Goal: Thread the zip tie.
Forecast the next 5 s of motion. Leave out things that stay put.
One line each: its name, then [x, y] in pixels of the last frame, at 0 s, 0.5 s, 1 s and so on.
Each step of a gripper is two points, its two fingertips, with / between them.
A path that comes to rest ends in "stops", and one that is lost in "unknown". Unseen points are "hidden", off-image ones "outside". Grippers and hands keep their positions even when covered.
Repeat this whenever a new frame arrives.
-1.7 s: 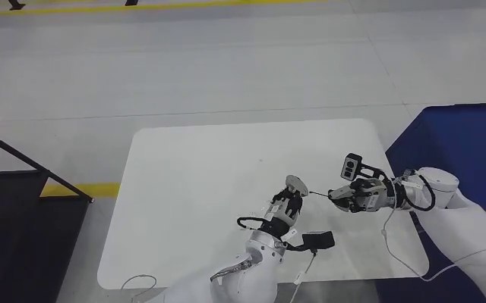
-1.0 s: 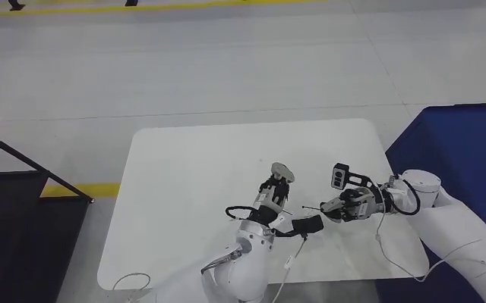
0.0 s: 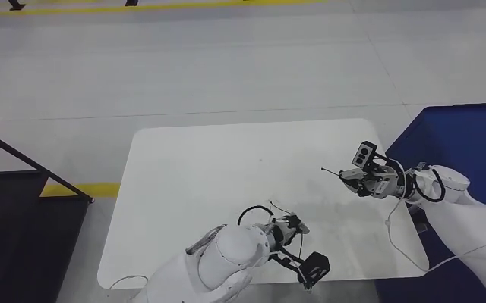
black zip tie: [301, 240] [287, 238] [272, 236] [257, 234] [249, 235] [242, 236] hidden [240, 236] stops
robot's left gripper: [304, 223]/[303, 223] [307, 240]/[307, 240] [314, 241]/[314, 242] [254, 234]/[254, 235] [235, 216]/[240, 245] [246, 200]/[251, 251] [264, 217]/[286, 266] [240, 230]/[277, 230] [230, 238]/[265, 219] [230, 249]/[262, 220] [231, 235]/[269, 221]

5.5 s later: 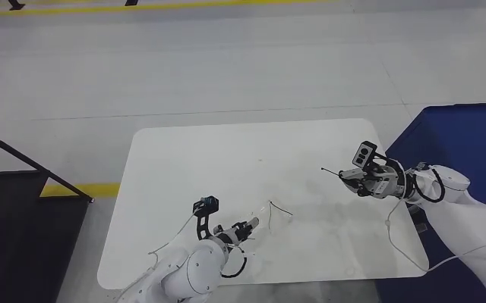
robot's left gripper: [222, 233]/[260, 219] [220, 244]/[256, 223] [218, 246]/[247, 218] [218, 220]/[255, 205] [230, 206]/[277, 220] [228, 206]/[275, 228] [251, 213]/[268, 267] [245, 204]/[254, 258] [245, 203]/[241, 253] [243, 206]/[239, 254] [237, 220]/[235, 246]

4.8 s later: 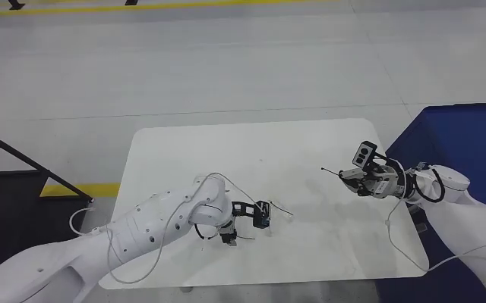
robot's left gripper: [237, 213]/[234, 248] [248, 211]/[252, 241] [237, 208]/[257, 252] [249, 223]/[281, 251] [244, 210]/[267, 194] [247, 244]/[256, 181] [247, 249]/[256, 185] [243, 221]/[234, 168] [235, 238]/[243, 191] [236, 250]/[251, 205] [233, 248]/[244, 210]

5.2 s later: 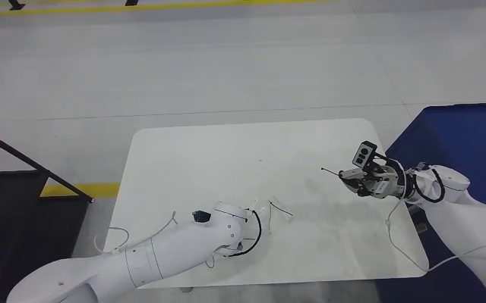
robot's left gripper: [233, 248]/[244, 210] [244, 235]/[255, 204] [237, 251]/[249, 207] [241, 254]/[251, 217] [240, 258]/[251, 214] [233, 258]/[240, 215] [236, 247]/[242, 217] [237, 246]/[241, 223] [237, 244]/[241, 224] [241, 238]/[243, 229] [245, 228]/[245, 228]

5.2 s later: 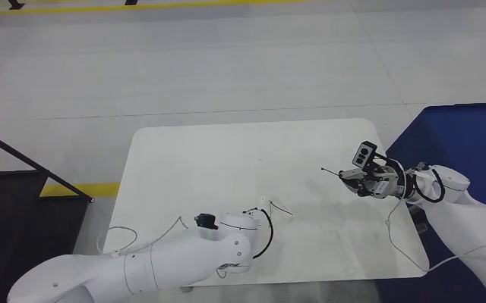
black zip tie: [339, 175] [335, 193] [331, 209] [327, 211] [321, 211] [316, 211] [317, 213] [321, 215] stops
black zip tie: hidden [236, 214] [237, 213] [249, 210] [269, 204] [288, 199] [294, 201] [295, 205] stops
robot's left gripper: [247, 224]/[247, 224] [248, 219]/[248, 219] [240, 213]/[240, 213] [242, 211]/[242, 211] [264, 196]/[264, 196] [288, 193]/[289, 193] [293, 200]/[293, 200] stops
robot's right gripper: [339, 176]/[339, 176] [328, 194]/[328, 194] [330, 212]/[330, 213] [328, 210]/[328, 211] [319, 211]/[319, 211] [314, 208]/[314, 208] [317, 213]/[317, 213] [321, 216]/[321, 216] stops

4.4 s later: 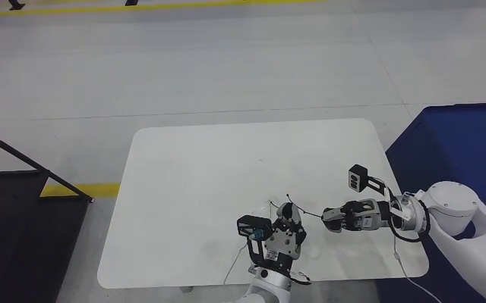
robot's left gripper: [295, 203]/[295, 203] [295, 203]/[295, 203] [294, 203]/[294, 203] [294, 204]/[294, 204] [297, 209]/[297, 209] [299, 210]/[300, 210] [301, 212]/[301, 212] [276, 207]/[289, 207] [267, 213]/[317, 224] [290, 212]/[317, 219] [305, 212]/[310, 214]

